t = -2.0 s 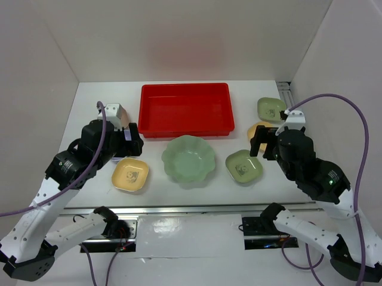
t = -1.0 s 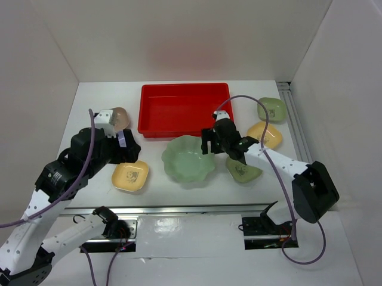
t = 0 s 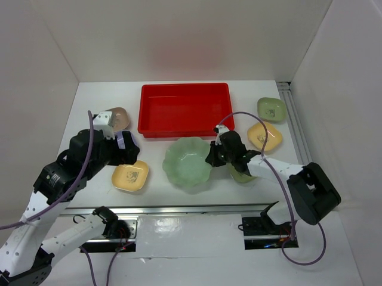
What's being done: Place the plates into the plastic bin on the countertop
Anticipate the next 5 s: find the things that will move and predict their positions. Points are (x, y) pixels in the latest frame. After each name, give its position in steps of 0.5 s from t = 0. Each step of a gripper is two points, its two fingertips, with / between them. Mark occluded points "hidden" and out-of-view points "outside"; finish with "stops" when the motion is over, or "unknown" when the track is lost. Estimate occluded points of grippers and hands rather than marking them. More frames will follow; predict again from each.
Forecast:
large green scalloped plate: (187, 161) (180, 139) (180, 97) (185, 98) (186, 104) (187, 106) stops
small green square plate: (244, 166) (244, 166) (244, 166) (244, 166) (244, 166) (244, 166) (244, 166) (244, 166) (241, 166) (234, 166) (220, 154)
robot's left gripper: (115, 147)/(138, 147) (117, 147)/(140, 148) (129, 159)/(150, 161) (131, 161)/(151, 164) (132, 161)/(151, 164) (141, 162)/(159, 165) (179, 168)/(196, 172) (210, 163)/(228, 165) (218, 161)/(231, 161) (220, 161)/(222, 161) (205, 149)/(207, 149)
robot's right gripper: (207, 160)/(207, 160) (197, 135)/(197, 134) (201, 99)/(201, 99) (200, 97)/(201, 97) (197, 104)/(205, 106) (194, 89)/(209, 91) (216, 79)/(237, 82) (263, 80)/(289, 90) (263, 87)/(288, 96) stops

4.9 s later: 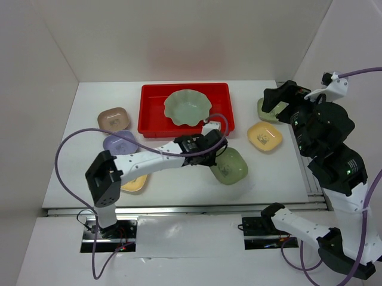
small green square plate: (229, 166) (185, 105) (183, 98) (190, 99) (191, 107) stops
small yellow square plate: (264, 136) (264, 136) (264, 136) (264, 136) (264, 136) (264, 136) (264, 136) (263, 135) (259, 127) (256, 99) (209, 98)
robot's left gripper: (209, 159)/(210, 159) (168, 109)/(170, 108) (166, 102)/(167, 102) (176, 105)/(177, 105) (169, 111)/(179, 104) (163, 97)/(183, 88) (149, 129)/(171, 124) (142, 128)/(163, 124) (137, 127)/(158, 123) (136, 127)/(158, 123) (130, 130)/(152, 126)
robot's right gripper: (264, 87)/(290, 96) (265, 86)/(290, 95) (261, 89)/(285, 97) (257, 91)/(282, 98) (252, 94)/(277, 100) (246, 116)/(267, 124) (270, 131)/(283, 143) (269, 142)/(274, 148) (272, 142)/(272, 142) (272, 107)/(272, 107) (214, 99)/(214, 99)

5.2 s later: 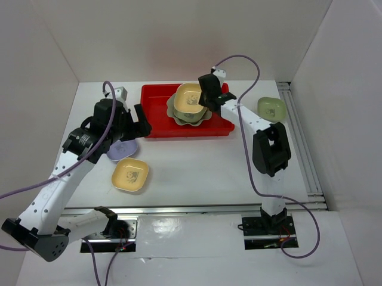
small yellow square plate: (190, 98) (191, 102) (190, 107) stops
small green square plate: (272, 110) (272, 110) (272, 110) (272, 110) (272, 110) (269, 110) (259, 111) (249, 104) (245, 89) (205, 92) (192, 104)
robot's left gripper: (128, 130)/(150, 126) (124, 132)/(146, 128) (123, 135)/(145, 131) (125, 137)/(146, 134) (134, 143)/(153, 141) (134, 143)/(154, 142) (134, 144)/(153, 142) (134, 145)/(153, 144) (132, 145)/(152, 143) (122, 143)/(143, 139) (121, 147)/(142, 142)
robot's right gripper: (206, 99)/(206, 99) (206, 105)/(206, 105) (192, 94)/(210, 101) (263, 86)/(278, 99) (276, 104)/(291, 115) (275, 117)/(287, 125) (275, 117)/(275, 117) (269, 106)/(269, 106) (264, 88)/(264, 88) (210, 98)/(210, 98) (205, 99)/(209, 100)

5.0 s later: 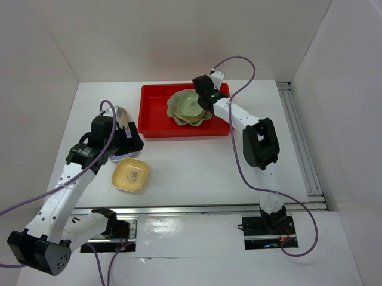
small yellow square plate: (130, 175) (130, 175) (130, 175) (133, 177) (138, 183) (151, 179) (171, 127) (183, 99) (187, 98) (190, 108) (190, 108)
robot's left gripper: (121, 147)/(142, 142) (126, 152)/(146, 149) (134, 162)/(154, 159) (143, 178)/(161, 174) (150, 177)/(154, 176) (167, 178)/(167, 178) (183, 127)/(183, 127) (196, 95)/(196, 95) (197, 102)/(197, 102) (187, 97)/(205, 104) (94, 94)/(116, 84)
robot's right gripper: (205, 99)/(209, 100) (189, 92)/(207, 97) (199, 93)/(221, 94) (197, 102)/(218, 101) (197, 104)/(218, 102) (206, 97)/(227, 96) (262, 84)/(285, 92) (273, 85)/(296, 95) (260, 85)/(284, 92) (255, 85)/(279, 91) (225, 95)/(249, 95)

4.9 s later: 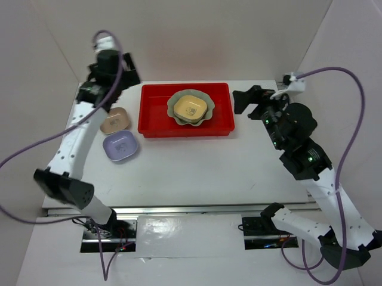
small purple square plate: (121, 145) (121, 145) (120, 144) (112, 135) (121, 114) (175, 95) (189, 95) (190, 101) (190, 107) stops
small brown square plate: (113, 120) (113, 120) (112, 117) (110, 113) stops
robot's left gripper: (113, 83)/(135, 76) (88, 156)/(106, 143) (101, 163)/(113, 153) (102, 156)/(102, 156) (100, 105)/(100, 105) (167, 90)/(167, 90) (175, 94)/(175, 94) (168, 98)/(183, 100) (90, 58)/(110, 48) (88, 128)/(101, 115) (93, 129)/(102, 121)
robot's right gripper: (233, 90)/(256, 92) (209, 111)/(229, 106) (208, 110)/(228, 104) (208, 110)/(228, 104) (212, 105)/(232, 101) (239, 97)/(261, 97) (236, 98)/(258, 98) (232, 99)/(254, 99) (228, 102)/(249, 101) (214, 108)/(235, 103) (207, 112)/(227, 108)

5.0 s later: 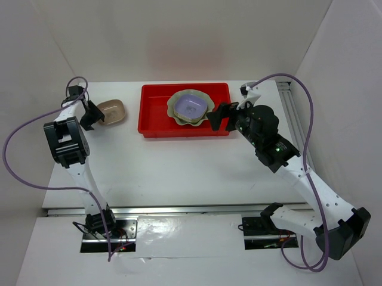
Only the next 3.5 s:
small brown square plate: (110, 112) (109, 104) (151, 100) (190, 96) (189, 99) (190, 106) stops
robot's left gripper: (93, 128)/(103, 120) (98, 118)/(99, 117) (151, 65)/(152, 64) (177, 98)/(178, 98) (174, 99)/(175, 99) (167, 95)/(180, 94) (114, 106)/(137, 103) (98, 155)/(122, 152)
robot's right gripper: (207, 113)/(227, 108) (207, 112)/(228, 108) (216, 111)/(237, 107) (227, 108)/(248, 105) (226, 110)/(248, 107) (226, 110)/(248, 108) (231, 118)/(254, 117) (241, 126)/(264, 125)

